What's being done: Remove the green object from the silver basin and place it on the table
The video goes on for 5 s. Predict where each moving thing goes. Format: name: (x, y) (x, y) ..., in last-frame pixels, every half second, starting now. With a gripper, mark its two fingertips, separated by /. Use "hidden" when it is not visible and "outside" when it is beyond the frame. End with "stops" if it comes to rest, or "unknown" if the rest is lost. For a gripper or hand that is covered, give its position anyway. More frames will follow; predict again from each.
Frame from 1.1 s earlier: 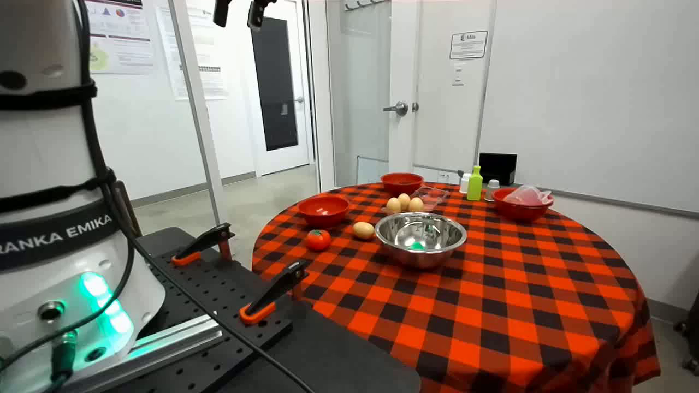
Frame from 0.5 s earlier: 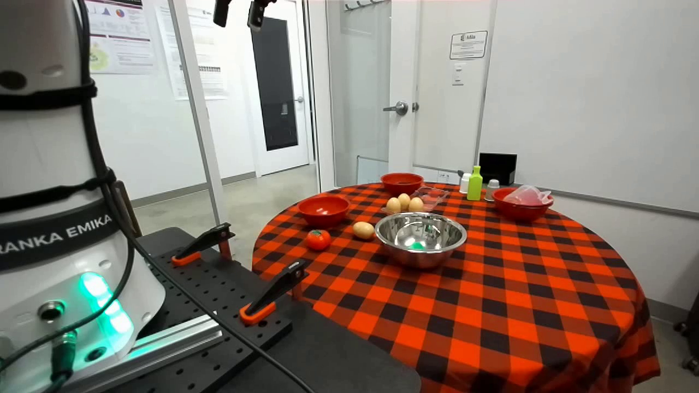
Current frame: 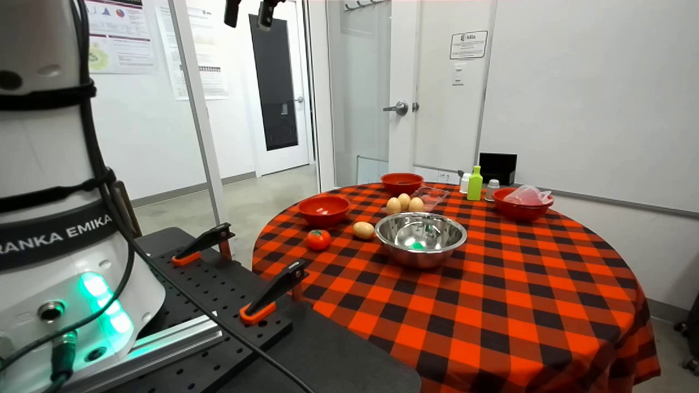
gripper: (265, 31)/(234, 28) (340, 61)/(314, 55) (399, 119)/(376, 113) (409, 163)/(391, 156) (402, 194)/(389, 185) (398, 213)/(391, 200) (400, 217)/(394, 204) (417, 229)/(410, 214) (424, 234)/(416, 220) (420, 252)/(413, 236) (418, 257)/(412, 241)

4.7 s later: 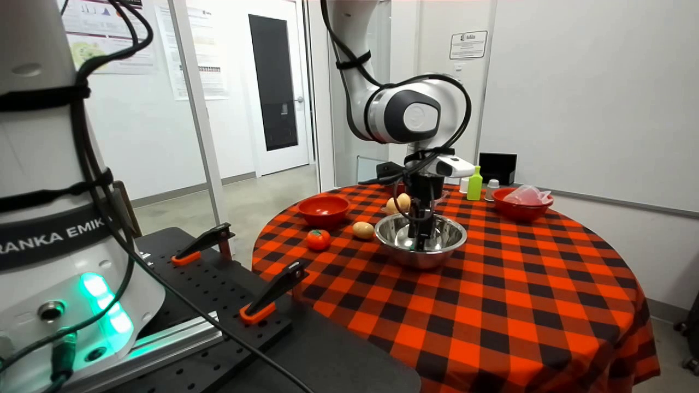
green toy broccoli: (417, 250) (417, 250) (416, 251) (416, 245) (408, 220) (356, 208) (329, 221) (338, 238) (345, 246) stops
gripper: (419, 254)/(412, 238) (418, 259)/(412, 244) (418, 257)/(415, 249) (420, 253)/(417, 245) (417, 224)/(414, 216) (358, 207)/(353, 200) (335, 225)/(329, 217) (348, 244)/(341, 236) (355, 248)/(349, 242) (362, 249)/(351, 238) (364, 241)/(355, 230)

